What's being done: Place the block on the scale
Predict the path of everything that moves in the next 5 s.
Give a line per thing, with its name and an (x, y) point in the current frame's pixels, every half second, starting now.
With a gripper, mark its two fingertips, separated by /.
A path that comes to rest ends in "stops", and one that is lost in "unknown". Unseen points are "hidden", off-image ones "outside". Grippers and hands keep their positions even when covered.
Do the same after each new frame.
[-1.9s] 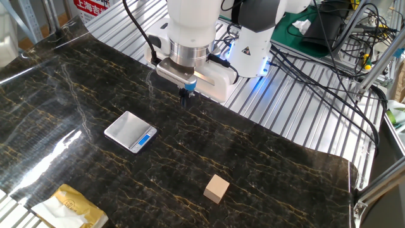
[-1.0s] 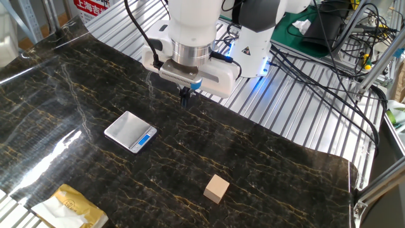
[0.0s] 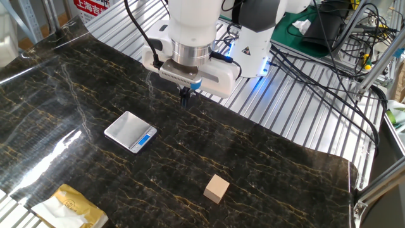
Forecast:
gripper: (185, 105)/(185, 105) (185, 105)/(185, 105) (185, 105)/(185, 105) (185, 105)/(185, 105) (185, 106)/(185, 106) (185, 117)/(185, 117) (184, 122)/(184, 122) stops

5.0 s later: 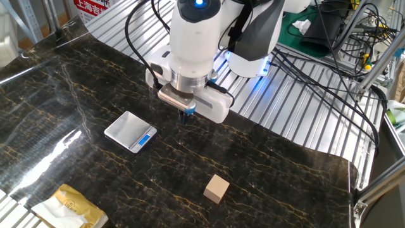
gripper: (183, 121)/(183, 121) (184, 121)/(184, 121) (184, 121)/(184, 121) (185, 121)/(185, 121) (184, 122)/(184, 122) (184, 121)/(184, 121) (184, 121)/(184, 121) (199, 127)/(199, 127) (207, 142)/(207, 142) (215, 165)/(215, 165) (217, 172)/(217, 172)

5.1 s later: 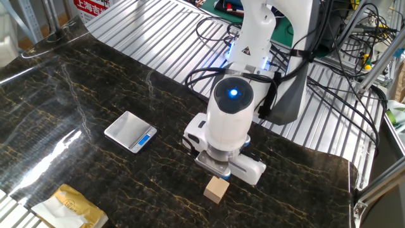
gripper: (217, 175)/(217, 175) (217, 176)/(217, 176) (220, 183)/(220, 183) (220, 185)/(220, 185) (218, 185)/(218, 185) (218, 186)/(218, 186) (218, 186)/(218, 186) (218, 186)/(218, 186) (205, 178)/(230, 194) (204, 178)/(229, 195) (203, 180)/(228, 197)

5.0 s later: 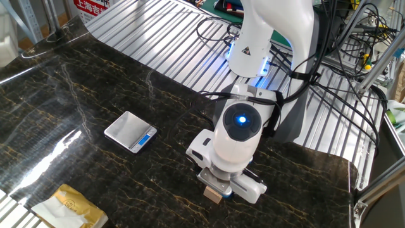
tan wooden block: (216, 189) (216, 189) (216, 189) (216, 189) (216, 189) (216, 189) (216, 189) (216, 189) (216, 186) (213, 181) (206, 174)
gripper: (204, 180)/(228, 197) (203, 180)/(227, 197) (201, 180)/(226, 197) (202, 180)/(226, 197) (203, 181)/(227, 197) (203, 181)/(227, 196) (203, 181)/(227, 196) (203, 181)/(227, 196) (209, 182)/(222, 191) (207, 177)/(221, 186) (200, 168)/(214, 177)

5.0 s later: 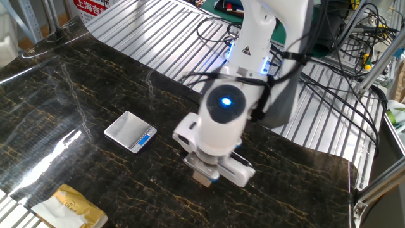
tan wooden block: (206, 174) (198, 168) (190, 164) (183, 162) (178, 159) (167, 152) (155, 145) (146, 138) (140, 134) (136, 131) (133, 128)
gripper: (200, 168)/(214, 177) (189, 161)/(202, 170) (182, 158)/(196, 167) (176, 157)/(190, 166) (174, 154)/(187, 163) (164, 148)/(177, 157) (149, 140)/(162, 148) (140, 133)/(152, 141) (134, 130)/(147, 137) (130, 126)/(142, 134) (129, 124)/(141, 131)

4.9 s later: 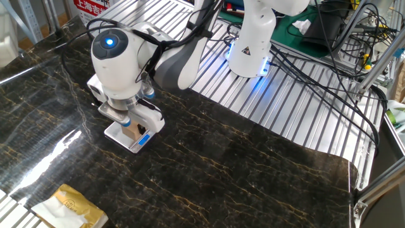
tan wooden block: (134, 128) (132, 127) (132, 126) (128, 124) (120, 121) (123, 123) (125, 125) stops
gripper: (129, 125)/(142, 132) (128, 123)/(140, 130) (128, 123)/(141, 131) (126, 122)/(138, 129) (116, 118)/(128, 125) (119, 120)/(131, 127) (120, 122)/(133, 128) stops

